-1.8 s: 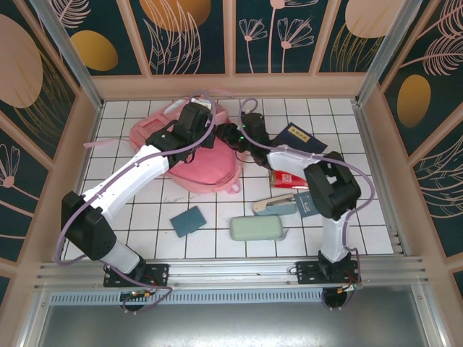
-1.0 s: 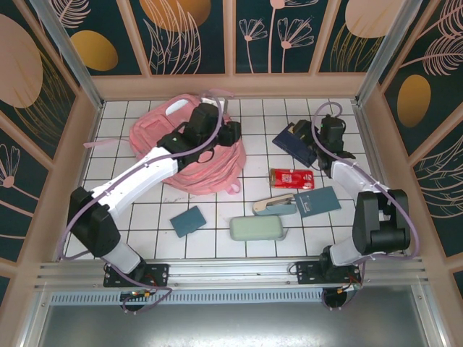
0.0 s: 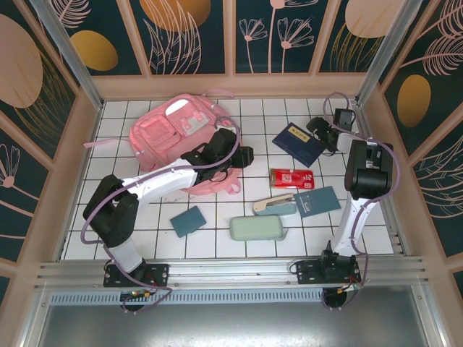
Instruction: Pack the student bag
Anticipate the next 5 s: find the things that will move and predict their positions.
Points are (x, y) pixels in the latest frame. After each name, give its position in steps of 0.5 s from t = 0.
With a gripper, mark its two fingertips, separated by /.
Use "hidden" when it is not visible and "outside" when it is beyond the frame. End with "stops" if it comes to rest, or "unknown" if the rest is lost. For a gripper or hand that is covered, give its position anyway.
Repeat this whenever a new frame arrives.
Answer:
navy book with yellow label: (299, 145) (281, 146) (276, 147) (277, 147) (275, 147) (278, 146) (280, 146) (281, 144) (279, 142) (275, 141) (274, 138)
robot's left gripper: (235, 153)/(249, 153) (241, 151)/(256, 150) (249, 150)/(261, 150) (254, 151)/(265, 150) (257, 152)/(268, 151) (264, 155)/(271, 153) (266, 149)/(273, 147) (267, 145)/(273, 143) (268, 140)/(273, 137) (269, 146)/(273, 142) (268, 148)/(269, 147)
robot's right gripper: (311, 126)/(324, 140) (289, 144)/(302, 154) (285, 145)/(297, 152) (287, 145)/(294, 149) (288, 147)/(291, 148) (292, 145)/(295, 147) (292, 145)/(296, 147) (292, 145)/(296, 147) (290, 146)/(294, 148) (285, 146)/(289, 148) (284, 142)/(293, 147)

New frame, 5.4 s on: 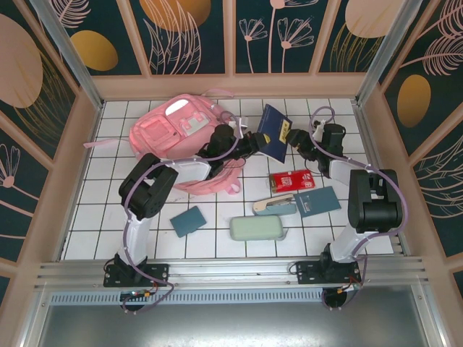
navy book with yellow label: (274, 133) (273, 130) (272, 129) (272, 133) (274, 138) (275, 141) (270, 143) (252, 147) (225, 144) hidden hidden
robot's left gripper: (267, 140)/(268, 139) (264, 137)/(265, 136) (261, 137)/(263, 135) (240, 136)/(249, 135) (214, 153)/(224, 154) (217, 166)/(227, 170) (221, 169)/(221, 170) (210, 141)/(210, 141) (212, 132)/(213, 132) (216, 133)/(217, 133) (218, 133)/(218, 133)
robot's right gripper: (286, 135)/(293, 142) (280, 131)/(283, 135) (280, 132)/(280, 132) (280, 133)/(281, 134) (283, 140)/(284, 141) (283, 143)/(284, 144) (281, 144)/(281, 145) (262, 150)/(262, 151) (232, 144)/(232, 145) (214, 135)/(214, 136) (204, 125)/(208, 134)

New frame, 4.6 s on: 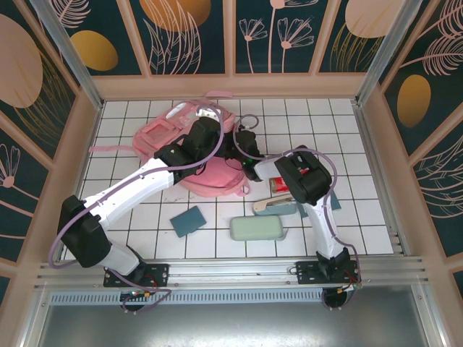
teal notebook with white lettering: (317, 202) (317, 202) (317, 202) (317, 202) (316, 201) (315, 198) (313, 194) (310, 191) (307, 186) (304, 182) (302, 180)
red packet: (292, 181) (292, 181) (292, 181) (292, 181) (291, 181) (290, 180) (288, 179) (286, 177) (283, 175) (280, 172) (279, 171)
robot's right gripper: (212, 134)/(213, 135) (206, 131)/(211, 139) (212, 136)/(220, 142) (234, 149)/(249, 155) (289, 170)/(306, 182) (312, 187)/(328, 206) (306, 180)/(322, 198) (310, 176)/(329, 193) (301, 184)/(320, 201) (294, 174)/(314, 188) (291, 168)/(313, 179)

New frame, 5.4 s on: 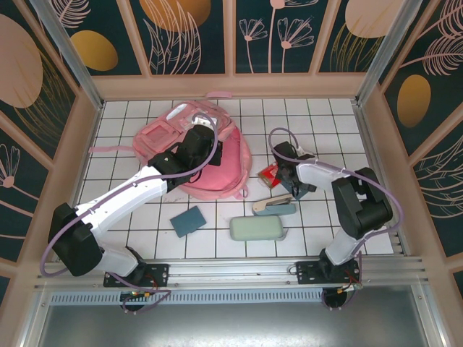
teal notebook with white lettering: (301, 180) (308, 186) (313, 185) (317, 185) (317, 185) (314, 184) (310, 183) (309, 182) (308, 181) (294, 173) (248, 162)
robot's left gripper: (214, 142)/(215, 142) (214, 142)/(215, 142) (214, 142)/(214, 142) (214, 142)/(215, 142) (214, 142)/(215, 142) (214, 142)/(215, 142) (214, 142)/(215, 142) (214, 142)/(215, 142) (214, 142)/(215, 142) (210, 140)/(211, 140) (205, 124)/(205, 124)
robot's right gripper: (288, 175)/(311, 182) (298, 185)/(321, 193) (306, 188)/(329, 199) (319, 178)/(338, 194) (307, 180)/(326, 195) (303, 181)/(325, 193) (299, 180)/(321, 191) (297, 180)/(320, 189) (301, 182)/(321, 191) (284, 171)/(306, 177) (236, 169)/(258, 166)

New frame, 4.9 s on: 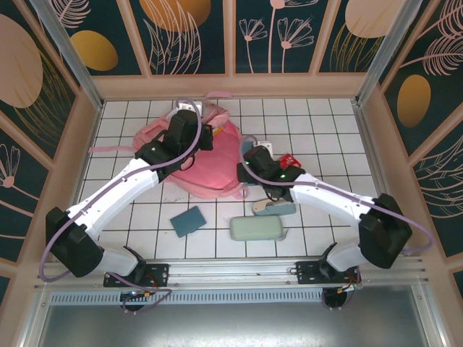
teal notebook with white lettering: (255, 163) (217, 155) (205, 145) (205, 150) (206, 150) (204, 150) (200, 153) (196, 152) stops
robot's left gripper: (206, 128)/(206, 128) (207, 121)/(208, 121) (206, 118)/(206, 118) (207, 121)/(208, 121) (208, 122)/(209, 122) (208, 122)/(209, 122) (208, 123)/(209, 123) (209, 125)/(210, 125) stops
robot's right gripper: (245, 168)/(268, 166) (208, 159)/(230, 156) (194, 146)/(215, 145) (202, 154)/(224, 154) (214, 154)/(227, 157) (208, 152)/(218, 156) (203, 157)/(211, 160) (199, 156)/(206, 159) (206, 161)/(206, 161) (205, 146)/(205, 146) (203, 143)/(209, 148)

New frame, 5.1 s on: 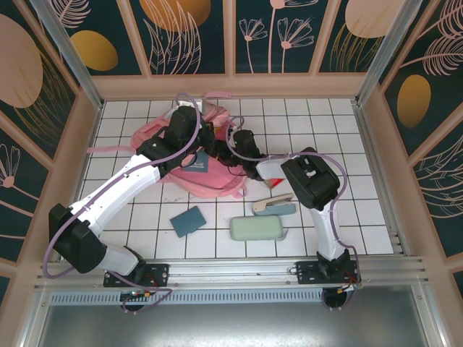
beige and blue stapler: (273, 205) (273, 205) (273, 205) (273, 205) (273, 205) (273, 205) (273, 205) (273, 205) (273, 205) (272, 201) (271, 195)
robot's right gripper: (204, 147)/(211, 152) (200, 148)/(207, 152) (206, 153)/(207, 154) (206, 139)/(207, 140) (208, 127)/(208, 128) (204, 130)/(210, 141) (213, 138)/(223, 147) (243, 161)/(260, 169) (276, 184)/(289, 192) (274, 187)/(287, 195) (264, 171)/(277, 176)

